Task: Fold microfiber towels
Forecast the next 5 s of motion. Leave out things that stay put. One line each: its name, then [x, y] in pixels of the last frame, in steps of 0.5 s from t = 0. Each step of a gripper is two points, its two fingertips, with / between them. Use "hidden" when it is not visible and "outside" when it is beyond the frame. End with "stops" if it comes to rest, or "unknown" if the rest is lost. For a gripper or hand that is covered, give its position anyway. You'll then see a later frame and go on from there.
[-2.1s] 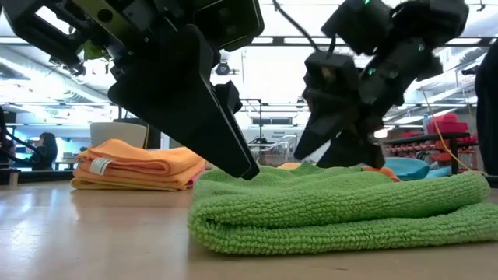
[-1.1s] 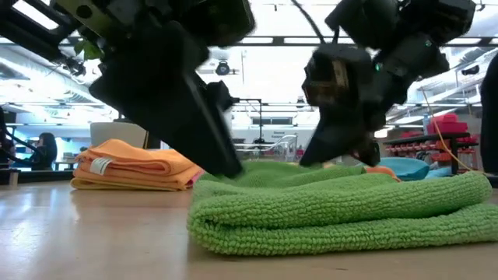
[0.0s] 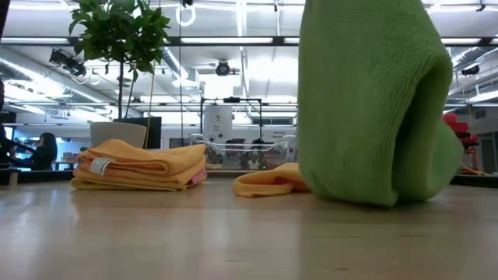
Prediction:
green microfiber towel: [373, 101] [365, 97] [384, 104] [402, 113] [400, 113] [400, 114] [400, 113] [369, 89] [303, 62] [261, 76] [251, 117]
robot's left gripper: outside outside outside outside [365, 67]/[389, 49] [386, 62]/[422, 49] [375, 90]/[397, 85] outside outside outside outside

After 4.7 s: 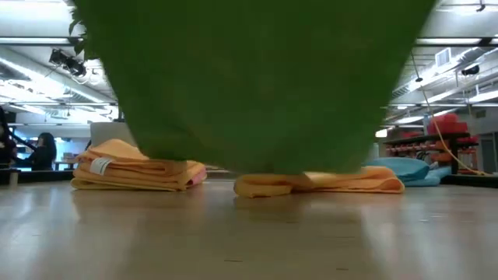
green microfiber towel: [255, 82] [249, 140] [252, 149] [269, 171] [292, 107] [314, 97] [290, 103] [261, 146] [259, 187] [268, 198] [277, 197]
robot's left gripper: outside outside [48, 39]/[44, 36] [140, 109]/[139, 109] outside outside outside outside [150, 153]/[150, 152] [158, 154]/[156, 153] [182, 161]/[179, 159]
robot's right gripper: outside outside outside [446, 86]/[446, 86] outside outside outside outside [452, 145]/[452, 145] [416, 158]/[416, 158] [416, 165]/[416, 165]

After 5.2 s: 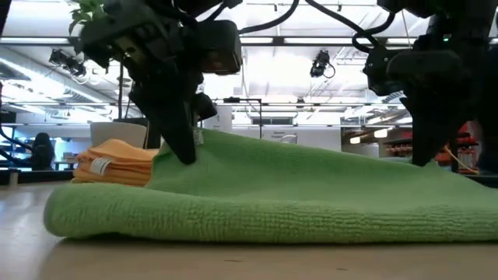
green microfiber towel: [280, 196] [292, 201] [300, 203] [300, 204] [302, 206] [316, 210] [365, 220] [366, 222] [377, 228] [381, 230] [381, 230]
robot's left gripper: [185, 161]/[184, 160] [200, 166]/[190, 161] [221, 122]/[209, 103] [199, 164]/[185, 155] [235, 148]/[229, 139] [217, 215]/[214, 213] [299, 117]/[298, 116] [244, 218]/[243, 218] [321, 95]/[319, 94] [223, 125]/[163, 134] [297, 200]/[156, 251]
robot's right gripper: [419, 167]/[419, 167] [411, 167]/[411, 167] [411, 167]/[411, 167] [394, 148]/[406, 151] [495, 157]/[496, 159] outside [484, 79]/[484, 79] outside outside outside outside

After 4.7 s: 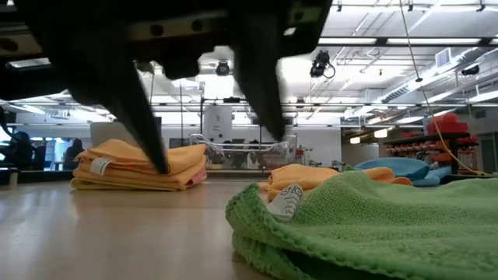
green microfiber towel: [381, 230] [381, 230] [382, 230] [385, 230] [387, 230] [405, 150] [412, 104] [404, 116] [342, 123] [280, 130] [257, 136]
robot's left gripper: [260, 134]/[145, 160] [292, 213]/[163, 260] [302, 222]/[242, 251] [257, 264]/[232, 275] [244, 272]/[236, 275] [294, 145]/[292, 145] outside outside outside outside outside
robot's right gripper: outside outside outside outside outside outside outside outside outside [396, 108]/[386, 130] [340, 197]/[340, 197]

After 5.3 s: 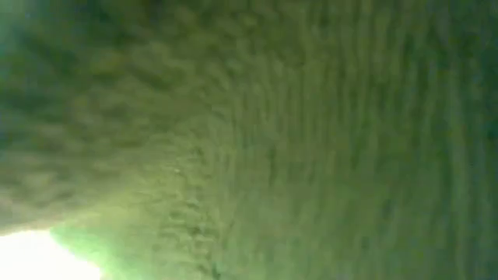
green microfiber towel: [257, 136] [265, 203] [265, 194] [257, 226] [342, 156] [381, 140] [389, 142] [388, 142] [385, 144] [385, 139] [385, 152]
robot's left gripper: outside [103, 158]/[94, 156] [16, 178]/[11, 177] [13, 179]/[1, 176] [202, 85]/[200, 84] [297, 64]/[296, 62] [319, 71]/[318, 70] [315, 75]/[314, 73] [308, 80]/[308, 79] [302, 92]/[302, 90] [303, 92]/[303, 91]
robot's right gripper: [315, 228]/[315, 228] [309, 155]/[309, 155] [241, 204]/[241, 204] [358, 98]/[358, 98] outside outside outside outside outside outside outside

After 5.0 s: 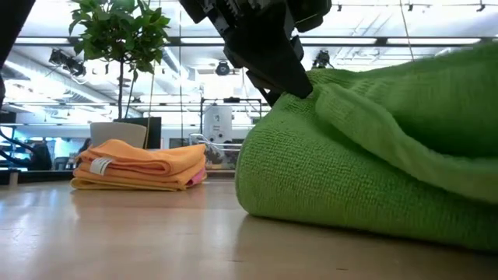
green microfiber towel: [385, 152] [387, 152] [387, 156] [373, 173] [366, 180] [375, 164] [385, 148] [391, 157] [394, 177] [397, 189] [398, 193]
robot's left gripper: [303, 92]/[303, 91] [304, 95]/[303, 93] [305, 97]/[304, 94] [304, 96]/[304, 95] [304, 96]/[303, 95] [303, 97]/[302, 95] [303, 95]/[302, 94] [313, 103]/[313, 102] [307, 136]/[307, 135] [296, 163]/[297, 162] [303, 113]/[315, 101]
robot's right gripper: outside outside outside outside outside outside outside outside [489, 156]/[489, 156] [455, 173]/[455, 173] [453, 175]/[453, 175]

